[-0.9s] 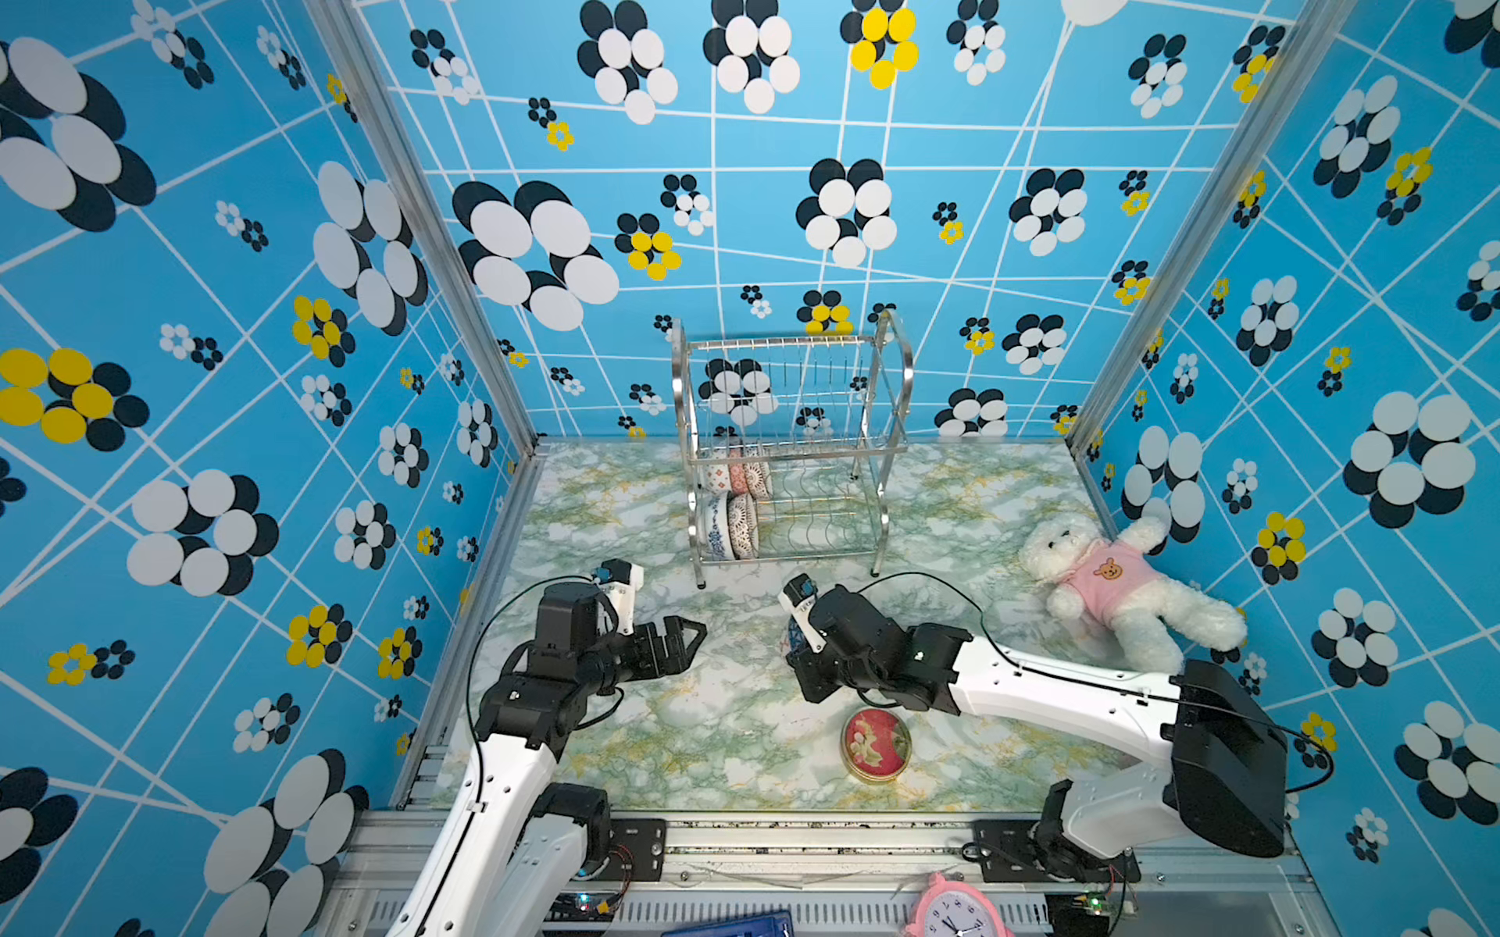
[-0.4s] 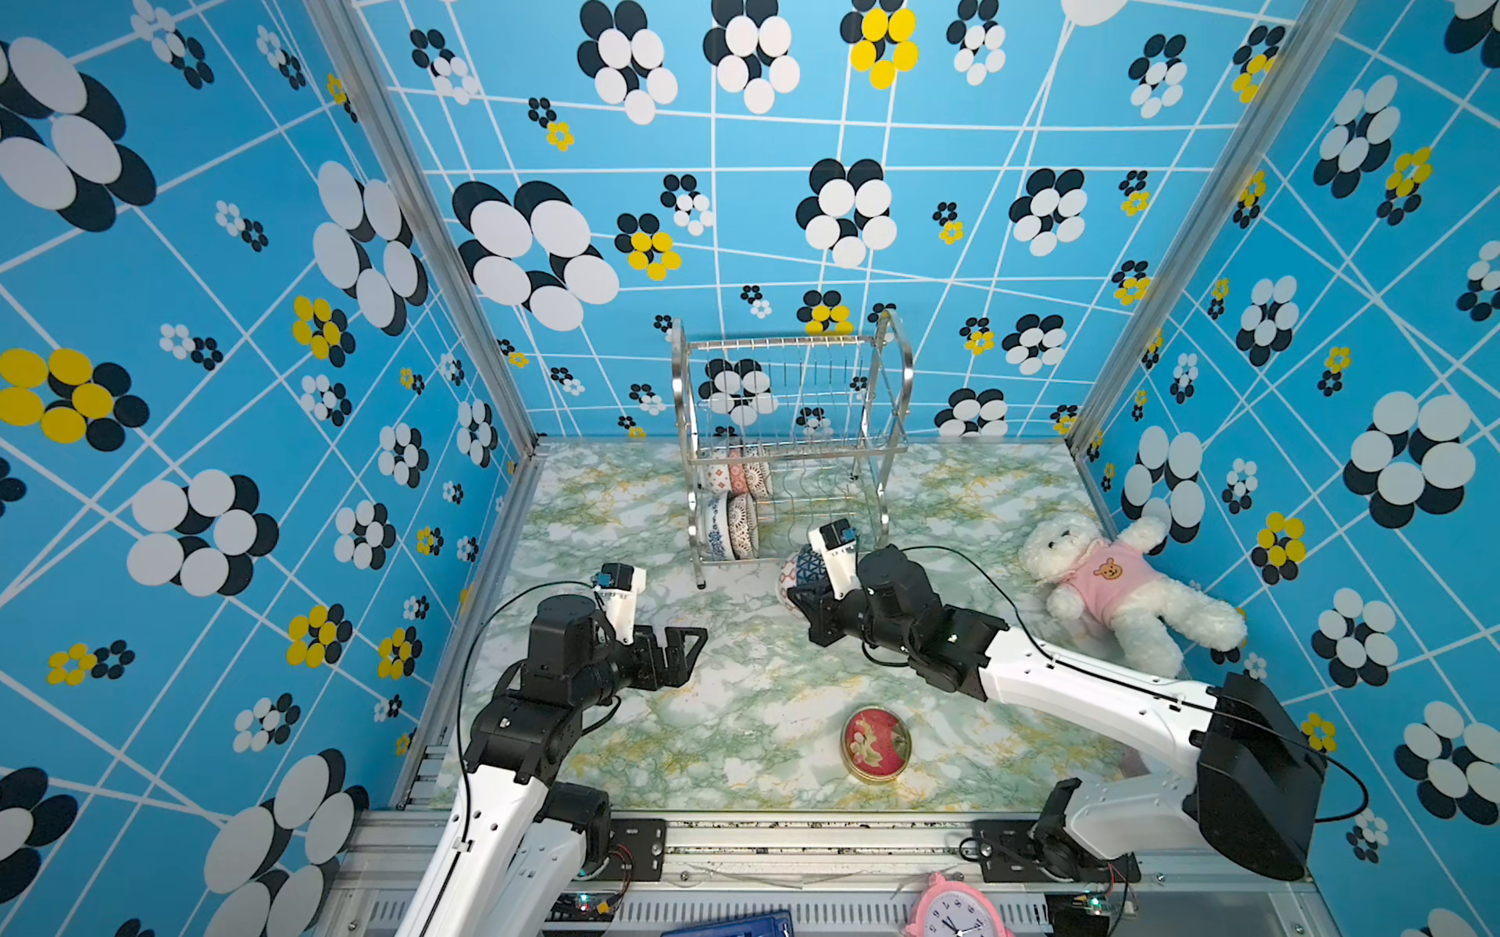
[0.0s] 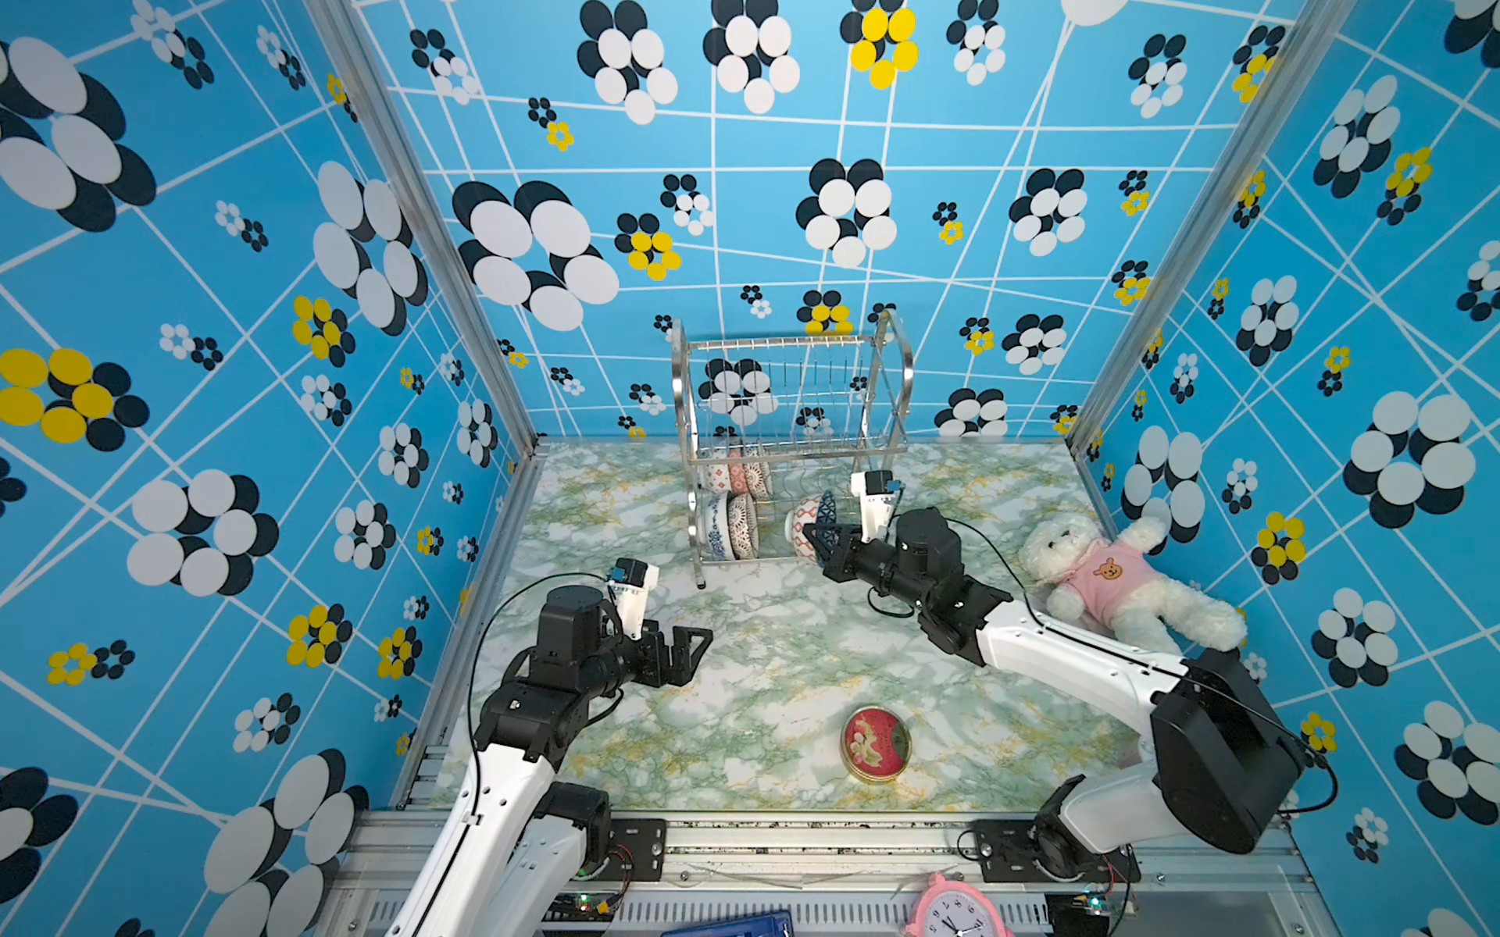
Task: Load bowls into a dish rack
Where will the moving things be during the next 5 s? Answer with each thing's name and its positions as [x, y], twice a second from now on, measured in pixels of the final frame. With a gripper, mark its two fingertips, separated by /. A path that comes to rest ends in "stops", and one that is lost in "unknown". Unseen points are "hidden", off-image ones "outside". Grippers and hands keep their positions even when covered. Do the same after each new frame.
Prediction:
red and blue patterned bowl: [811, 529] [798, 518] [788, 512] [782, 510] [773, 513] [766, 520] stops
robot's right gripper: [804, 528]/[806, 528] [797, 508]/[798, 508] [790, 504]/[791, 505] [784, 496]/[785, 497] [780, 502]/[781, 503] [774, 509]/[774, 509] stops

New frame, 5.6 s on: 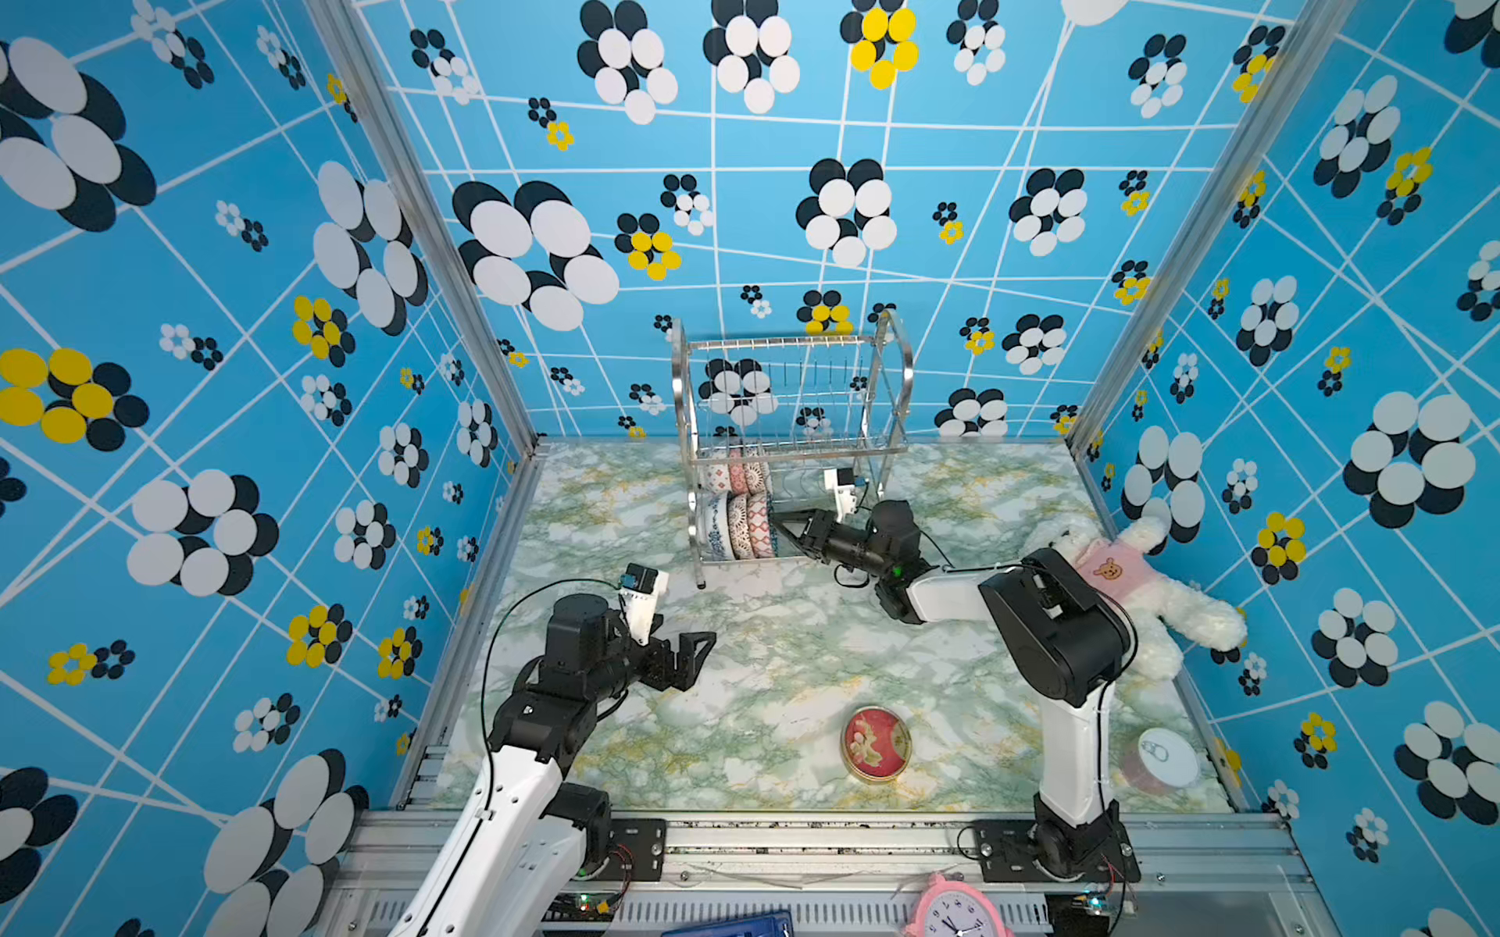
robot's left gripper: [665, 616]/[713, 635] [661, 615]/[711, 633] [658, 617]/[710, 636] [640, 607]/[698, 623] [624, 565]/[686, 576] [576, 575]/[634, 565] [567, 578]/[623, 565] [571, 570]/[625, 559] [575, 561]/[630, 553] [605, 559]/[660, 561] [595, 562]/[649, 560]
robot's right gripper: [771, 517]/[774, 521] [784, 528]/[787, 531] [807, 545]/[815, 546] [880, 551]/[913, 545] [952, 555]/[1018, 561] [984, 566]/[1048, 583] [973, 551]/[1036, 559] [985, 565]/[1047, 573] [984, 557]/[1042, 565] stops

